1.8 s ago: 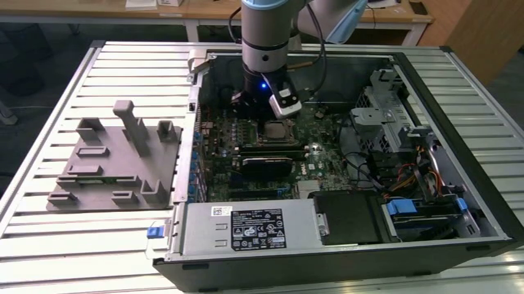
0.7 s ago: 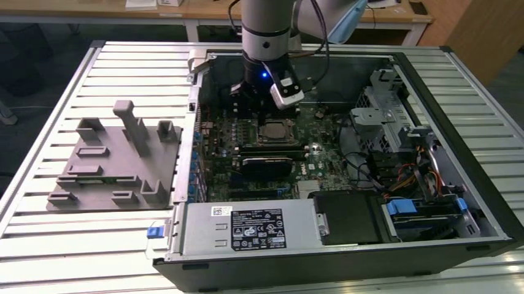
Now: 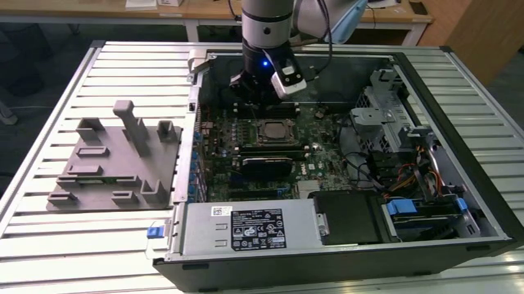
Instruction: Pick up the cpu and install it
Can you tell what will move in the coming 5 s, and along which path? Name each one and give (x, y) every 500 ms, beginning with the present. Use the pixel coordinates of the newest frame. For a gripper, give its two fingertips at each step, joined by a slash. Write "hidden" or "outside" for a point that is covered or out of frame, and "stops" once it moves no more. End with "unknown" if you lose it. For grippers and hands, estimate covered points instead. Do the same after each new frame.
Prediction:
gripper: (262, 116)/(262, 116) (263, 114)/(262, 114) (263, 114)/(263, 114) (266, 113)/(266, 113) (270, 113)/(270, 113) stops

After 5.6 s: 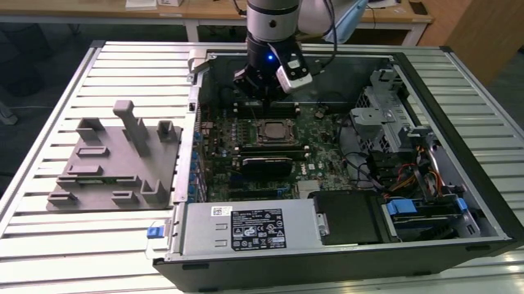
gripper: (267, 112)/(267, 112) (262, 112)/(262, 112) (257, 111)/(257, 111) (252, 111)/(252, 111) (249, 110)/(249, 110) (247, 108)/(247, 108) (244, 108)/(244, 108) (242, 105)/(242, 105) (242, 102)/(242, 102) stops

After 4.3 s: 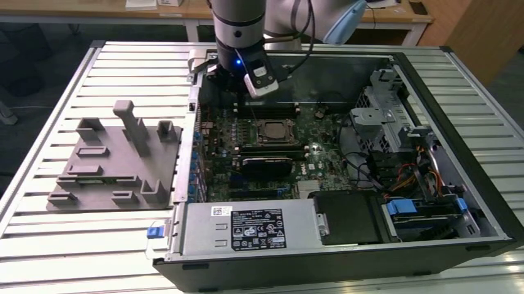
metal CPU socket lever: (253, 113) (254, 112) (254, 112) (255, 111) (256, 110) (260, 111) (265, 112) (271, 114) stops
gripper: (242, 101)/(241, 101) (242, 101)/(242, 101) (245, 101)/(245, 101) (247, 101)/(247, 101) (250, 101)/(250, 101) (253, 101)/(252, 101) (255, 102)/(255, 102) (256, 103)/(256, 103) stops

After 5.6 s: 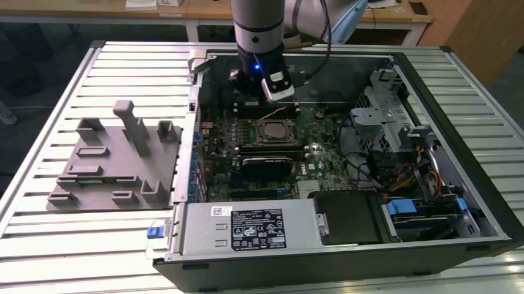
gripper: (263, 106)/(263, 106) (265, 107)/(264, 107) (266, 108)/(266, 108) (268, 109)/(267, 109) (270, 110)/(269, 110) (272, 110)/(271, 110) (274, 110)/(274, 109) stops

